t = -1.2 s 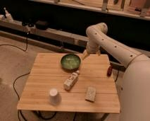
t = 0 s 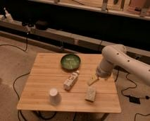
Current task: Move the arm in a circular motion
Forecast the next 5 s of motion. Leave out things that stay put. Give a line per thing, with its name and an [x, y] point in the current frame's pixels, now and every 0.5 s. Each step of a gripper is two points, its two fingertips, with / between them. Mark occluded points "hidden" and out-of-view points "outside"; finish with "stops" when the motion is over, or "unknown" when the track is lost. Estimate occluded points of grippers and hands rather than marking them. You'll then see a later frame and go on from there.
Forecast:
robot's right gripper: [105, 82]/[91, 87] [123, 79]/[106, 79] [118, 67]/[102, 67] [103, 59]/[88, 62] [87, 60]/[74, 67] [90, 75]/[77, 82] [108, 80]/[93, 83] [122, 77]/[106, 76] [125, 67]/[108, 65] [113, 58]/[98, 56] [100, 60]/[86, 60]

